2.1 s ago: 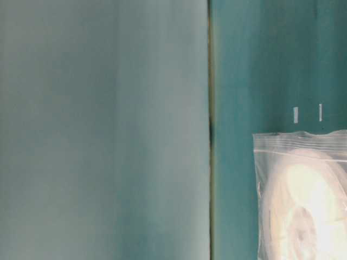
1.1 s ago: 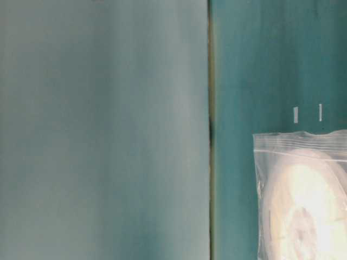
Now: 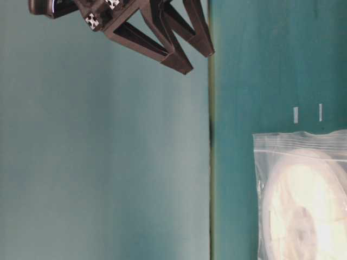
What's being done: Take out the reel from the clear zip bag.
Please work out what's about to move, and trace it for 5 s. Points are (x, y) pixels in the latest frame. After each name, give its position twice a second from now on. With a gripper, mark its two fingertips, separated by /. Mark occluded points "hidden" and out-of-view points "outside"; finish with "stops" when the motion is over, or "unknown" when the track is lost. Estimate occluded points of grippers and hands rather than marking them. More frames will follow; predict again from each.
white plastic reel: (306, 223) (306, 223) (306, 219) (307, 212) (307, 211) (309, 211) (310, 211) (311, 213) (311, 215) (311, 211) (309, 188)
black robot gripper: (189, 72)/(211, 55) (189, 72)/(212, 54) (203, 67)/(223, 48) (240, 75)/(257, 51) (285, 112)/(298, 81) (288, 141)/(302, 115) (288, 164)/(302, 140) (292, 174)/(306, 151) (297, 172)/(305, 158) (297, 164)/(301, 158) (294, 135)/(297, 130)

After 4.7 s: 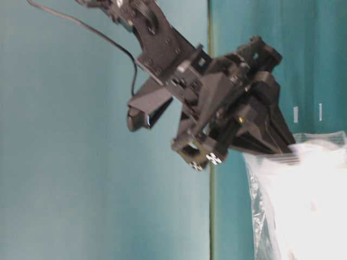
white plastic reel: (311, 208) (308, 175) (305, 135) (304, 89) (303, 60) (302, 46) (302, 42) (302, 42) (303, 42) stops
black robot gripper: (296, 161)/(299, 155) (292, 119)/(295, 113) (288, 74)/(292, 69) (286, 30)/(289, 25) outside outside outside outside outside outside outside

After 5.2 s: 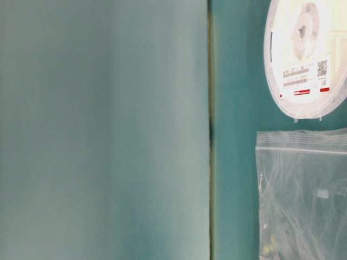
clear zip bag: (303, 201) (301, 209) (296, 206) (281, 204) (256, 201) (242, 204) (244, 209) (247, 215) (246, 221) (243, 227) (217, 241)

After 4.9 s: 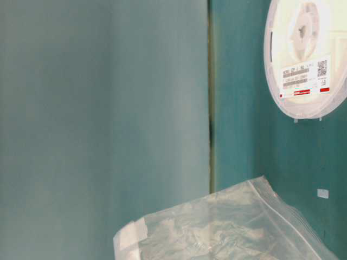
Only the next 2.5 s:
clear zip bag: (228, 240) (172, 245) (168, 231) stops

